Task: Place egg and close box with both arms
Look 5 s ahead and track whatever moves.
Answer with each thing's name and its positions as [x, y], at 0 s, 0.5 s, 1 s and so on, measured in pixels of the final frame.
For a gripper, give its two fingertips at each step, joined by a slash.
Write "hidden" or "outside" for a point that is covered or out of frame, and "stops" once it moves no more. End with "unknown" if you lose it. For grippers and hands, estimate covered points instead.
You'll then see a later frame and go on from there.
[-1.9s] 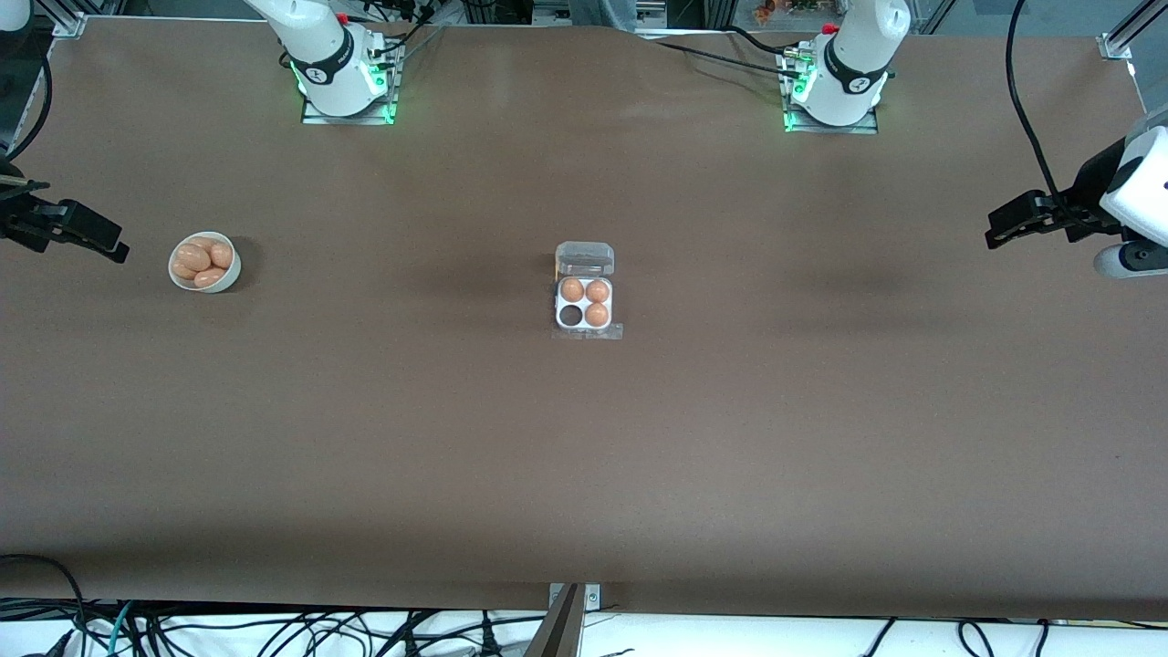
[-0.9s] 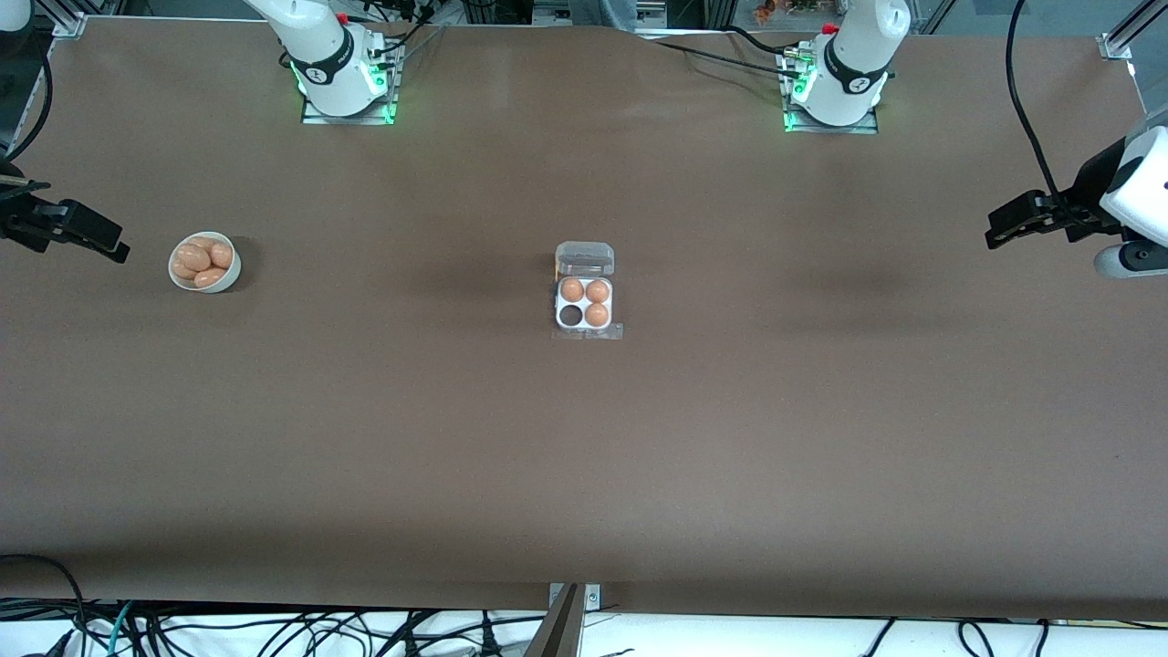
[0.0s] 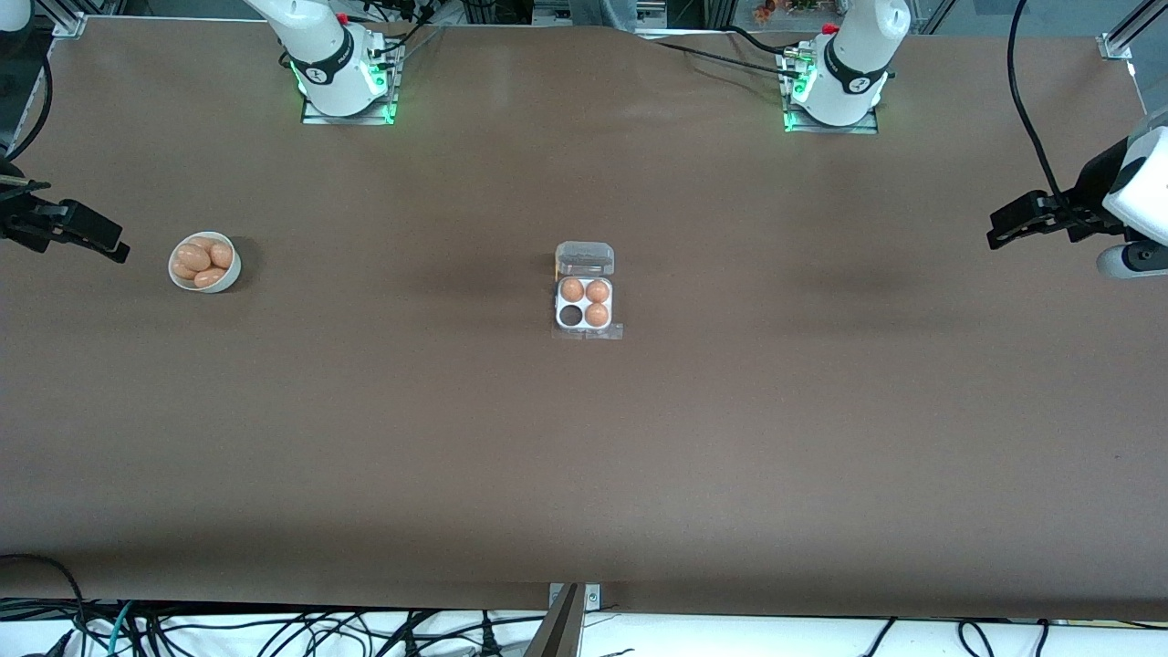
robot's right gripper: [48, 246]/[122, 256] [49, 246]/[122, 256] [63, 249]/[134, 258] [113, 269]/[176, 277] [123, 281]/[178, 282] [157, 261]/[207, 258] [160, 262]/[208, 258] [172, 262]/[208, 259] [179, 262]/[203, 260] stops

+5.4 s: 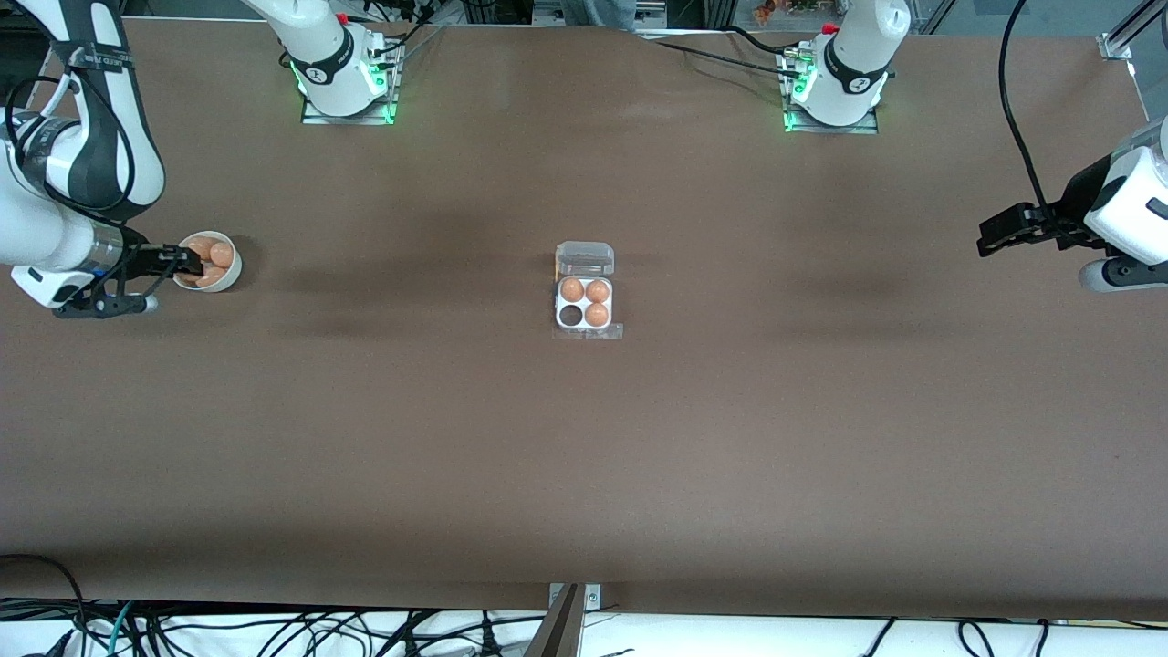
brown egg: [192, 259] [295, 292] [428, 307] hidden [571, 312] stops
robot's left gripper: [983, 248]/[1056, 241] [982, 249]/[1055, 242] [988, 249]/[1061, 242] [989, 249]/[1062, 242] [988, 250]/[1062, 242] [988, 250]/[1062, 242] [978, 249]/[1052, 243] [973, 248]/[1047, 243] [945, 249]/[1016, 245] [831, 251]/[888, 243] [744, 233]/[764, 231]
robot's right gripper: [173, 272]/[199, 270] [278, 309]/[305, 310] [415, 317]/[439, 324] [505, 298]/[528, 308] [552, 299]/[574, 309] [559, 307]/[581, 318] [558, 303]/[579, 314] [547, 297]/[586, 318] [517, 328]/[561, 349] [424, 355]/[474, 372] [289, 352]/[346, 366]

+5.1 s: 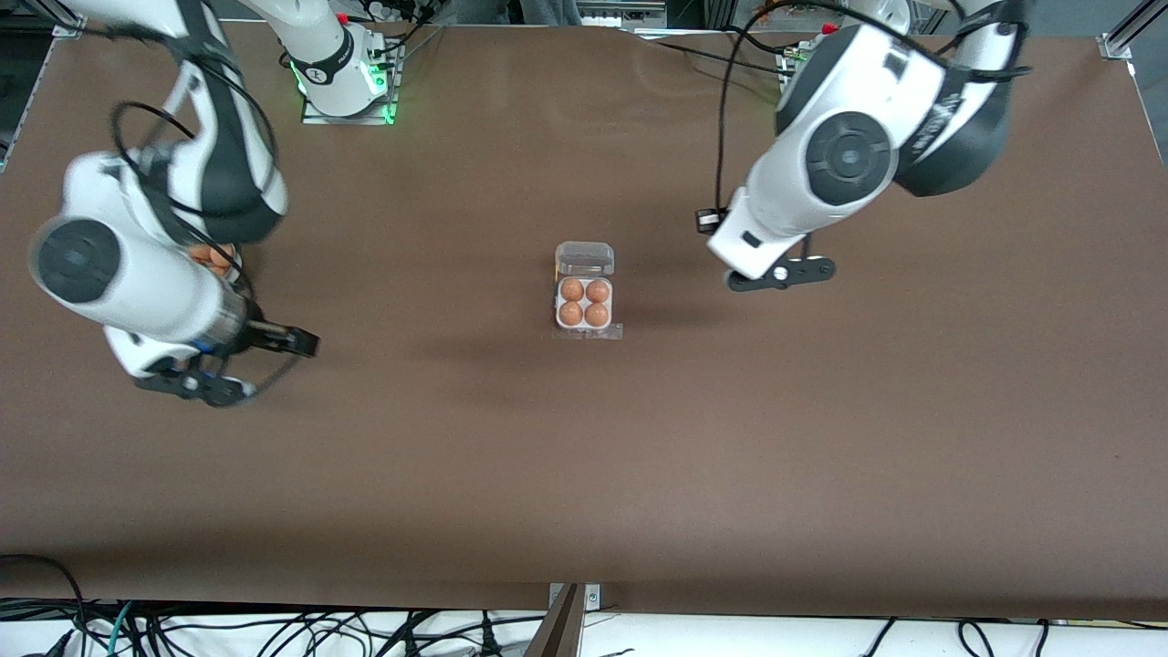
robot's left gripper: [721, 227]/[737, 225] [652, 214]/[659, 213] [616, 211]/[621, 210] [595, 204]/[600, 204] [584, 205]/[589, 204] [580, 214]/[584, 213] [578, 228]/[580, 227] [584, 238]/[586, 238] [587, 251]/[589, 251] [593, 275]/[599, 274] [627, 308]/[671, 298]
robot's right gripper: [245, 339]/[305, 349] [119, 235]/[188, 248] [68, 189]/[141, 203] [81, 207]/[153, 219] [86, 211]/[158, 222] stops

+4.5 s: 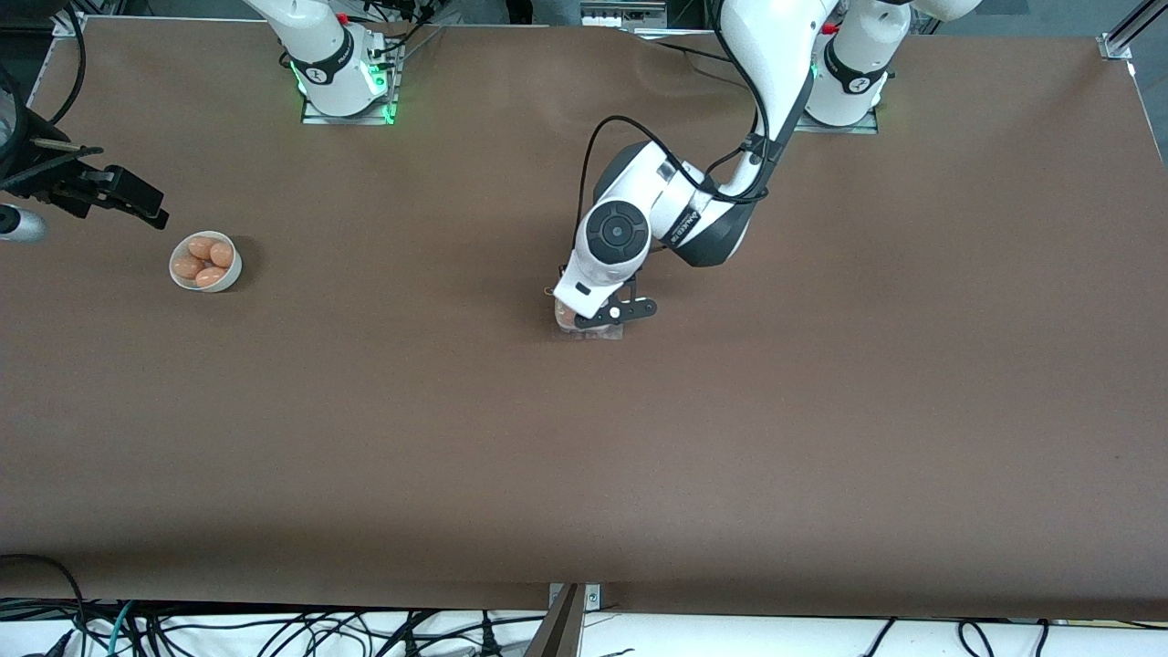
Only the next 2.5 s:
robot's left gripper: [593, 275]/[599, 274] [626, 308]/[670, 298] [750, 337]/[811, 317] [868, 336]/[933, 312] [1004, 286]/[1069, 266] [973, 249]/[1034, 232]

